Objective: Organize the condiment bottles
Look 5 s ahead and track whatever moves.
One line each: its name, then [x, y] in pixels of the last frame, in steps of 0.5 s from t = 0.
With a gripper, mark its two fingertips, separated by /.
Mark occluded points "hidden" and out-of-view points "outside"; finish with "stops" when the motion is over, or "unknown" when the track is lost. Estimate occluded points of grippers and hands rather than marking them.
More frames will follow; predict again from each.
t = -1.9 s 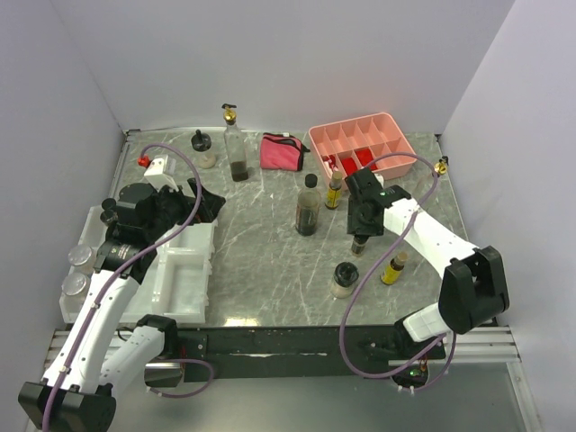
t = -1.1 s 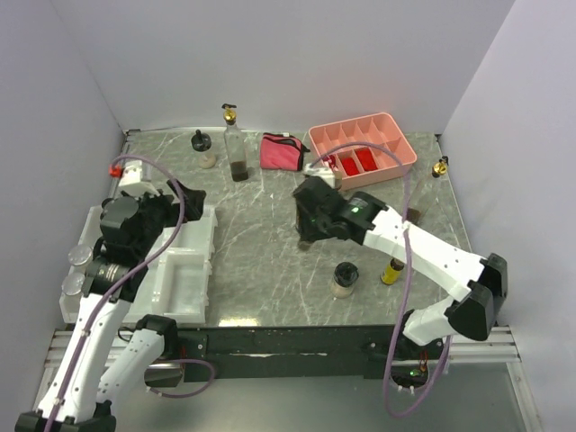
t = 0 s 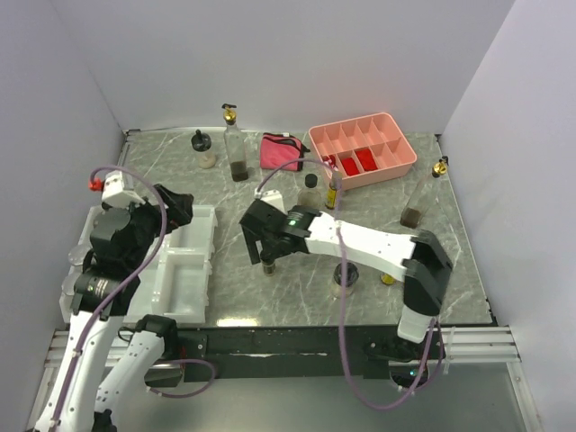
small black-capped spice jar: [268, 263] [268, 263] [268, 263] [268, 263] [260, 255] [209, 217] [159, 199] [110, 221] [103, 228] [110, 230] [111, 233]
robot's left gripper: [161, 205]/[191, 195] [214, 225]/[243, 223] [259, 248]/[287, 256] [257, 252]/[281, 257] [263, 252]/[274, 254] [230, 207]/[243, 204] [135, 199]/[144, 188] [83, 226]/[88, 213] [89, 225]/[95, 213] [97, 230]/[103, 219] [102, 233]/[109, 221]
robot's right gripper: [259, 256]/[290, 246] [300, 245]/[333, 238] [323, 241]/[355, 236] [327, 240]/[360, 236] [328, 242]/[360, 237] [333, 240]/[365, 236] [340, 240]/[371, 237] [339, 244]/[370, 240] [340, 244]/[370, 240] [341, 244]/[372, 240] [344, 245]/[374, 241]

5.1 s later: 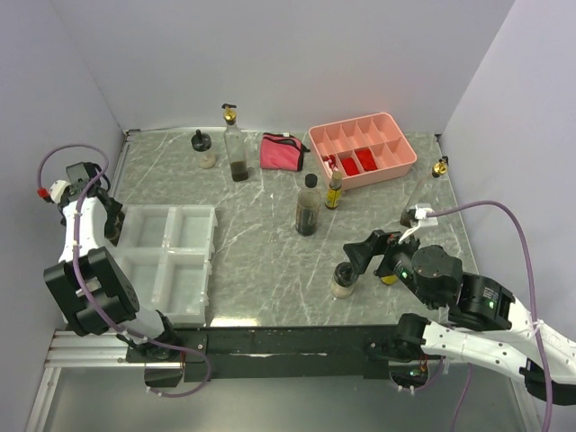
robot's left gripper: [101, 237]/[112, 218] [96, 234]/[111, 209] [92, 217]/[93, 216] [82, 226]/[82, 226] [76, 236]/[76, 236] [81, 237]/[81, 237] [92, 230]/[92, 230] [83, 231]/[83, 231] [80, 236]/[80, 236] [95, 230]/[95, 230] [81, 236]/[92, 218]
robot's right gripper: [345, 245]/[375, 241] [348, 246]/[377, 242] [349, 247]/[378, 243] [348, 249]/[377, 245] [348, 248]/[378, 243] [352, 248]/[382, 242] [356, 247]/[385, 242] [361, 248]/[389, 243] [364, 248]/[393, 243] stops

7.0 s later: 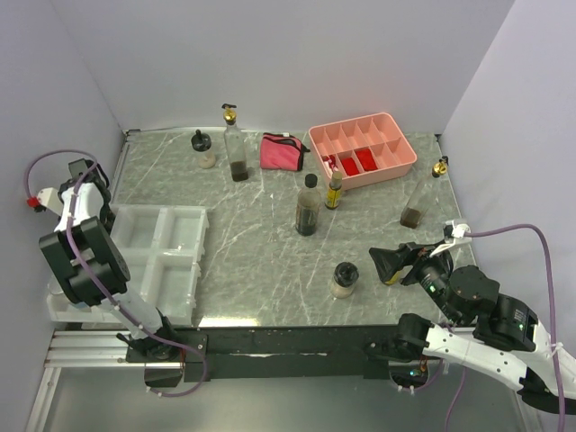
white compartment tray: [131, 263] [133, 263] [135, 263] [138, 263] [140, 262] [143, 262] [145, 262] [148, 262] [150, 262] [153, 262] [155, 262]
robot's left gripper: [91, 233]/[91, 233] [83, 239]/[88, 223] [77, 236]/[79, 219] [82, 239]/[83, 224] [79, 224]/[80, 205] [73, 200]/[76, 178] [79, 199]/[85, 177] [83, 213]/[90, 190] [79, 228]/[86, 206] [89, 232]/[95, 212] [96, 227]/[99, 204]
robot's right gripper: [371, 248]/[399, 244] [370, 248]/[399, 244] [369, 249]/[398, 244] [359, 244]/[389, 241] [274, 208]/[308, 210] [192, 207]/[222, 208] [188, 226]/[213, 225] [195, 229]/[213, 229] [200, 227]/[205, 227] [213, 225]/[217, 225] [224, 224]/[228, 224]

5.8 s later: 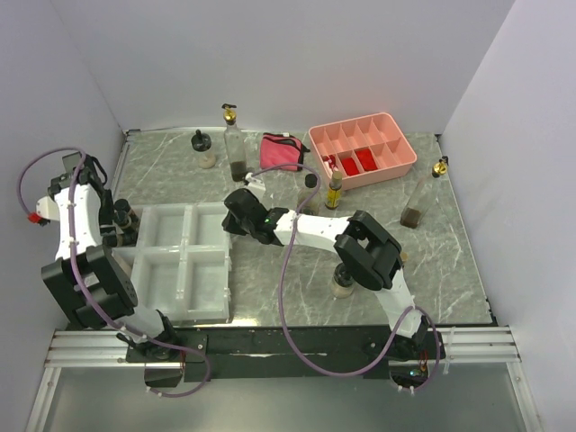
white compartment tray: [159, 262] [163, 261] [164, 261] [165, 261] [165, 261] [164, 261] [160, 262] [156, 262] [152, 263] [148, 263] [142, 264]
robot's left gripper: [110, 235]/[107, 212] [110, 245]/[107, 224] [116, 246]/[114, 234] [114, 239]/[113, 228] [104, 222]/[105, 211] [110, 226]/[112, 216] [125, 221]/[130, 214] [131, 219]/[139, 208] [128, 217]/[142, 197] [126, 194]/[148, 171] [103, 201]/[128, 175]
robot's right gripper: [226, 223]/[229, 223] [228, 220]/[231, 221] [229, 219]/[232, 220] [230, 220]/[233, 221] [229, 220]/[233, 221] [229, 220]/[232, 221] [229, 220]/[232, 221] [229, 220]/[232, 221] [228, 221]/[231, 222] [221, 223]/[225, 224] [208, 229]/[211, 230]

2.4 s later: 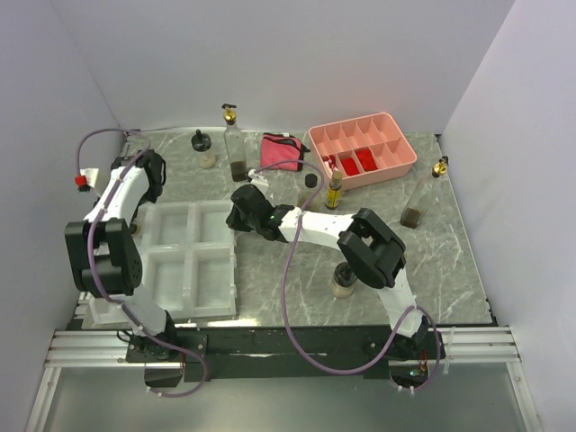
white compartment tray: [165, 261] [161, 262] [156, 262] [152, 263] [148, 263] [144, 264] stops
robot's left gripper: [109, 226]/[111, 216] [122, 222]/[126, 214] [131, 218]/[138, 209] [128, 220]/[141, 200] [127, 198]/[148, 175] [101, 203]/[126, 177] [116, 192]/[143, 169] [127, 187]/[154, 166] [138, 170]/[168, 153] [171, 164]/[199, 157] [197, 171]/[224, 169]
robot's right gripper: [229, 220]/[233, 221] [229, 220]/[232, 221] [229, 220]/[232, 221] [228, 220]/[232, 221] [222, 222]/[226, 223] [209, 228]/[212, 230] [198, 224]/[222, 233] [200, 212]/[227, 219] [209, 216]/[239, 214] [274, 215]/[308, 210] [331, 229]/[362, 231]

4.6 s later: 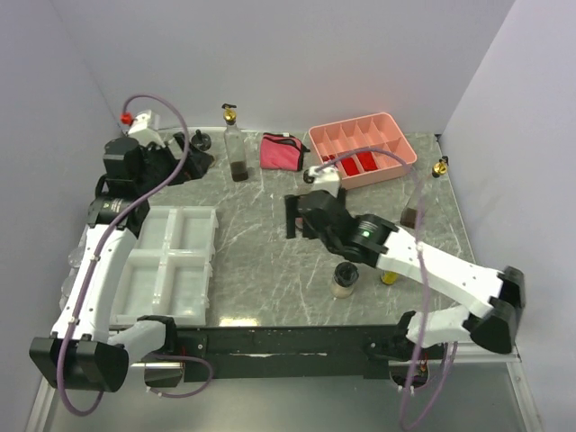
black-lidded shaker of pale powder: [344, 280] [344, 280] [344, 280] [331, 289] [307, 275] [291, 266] [291, 266] [291, 266] [288, 265] [265, 251] [250, 242]
robot's left gripper: [184, 162]/[211, 157] [195, 172]/[222, 169] [184, 173]/[214, 169] [176, 179]/[207, 173] [173, 194]/[204, 188] [189, 199]/[219, 194] [255, 227]/[284, 235] [272, 242]/[301, 254] [282, 252]/[309, 265] [281, 252]/[299, 257] [215, 224]/[234, 214]
robot's right gripper: [290, 219]/[324, 214] [327, 241]/[358, 241] [330, 268]/[356, 268] [321, 278]/[342, 276] [285, 262]/[308, 259] [286, 234]/[318, 229] [343, 215]/[375, 213] [355, 215]/[386, 216] stops

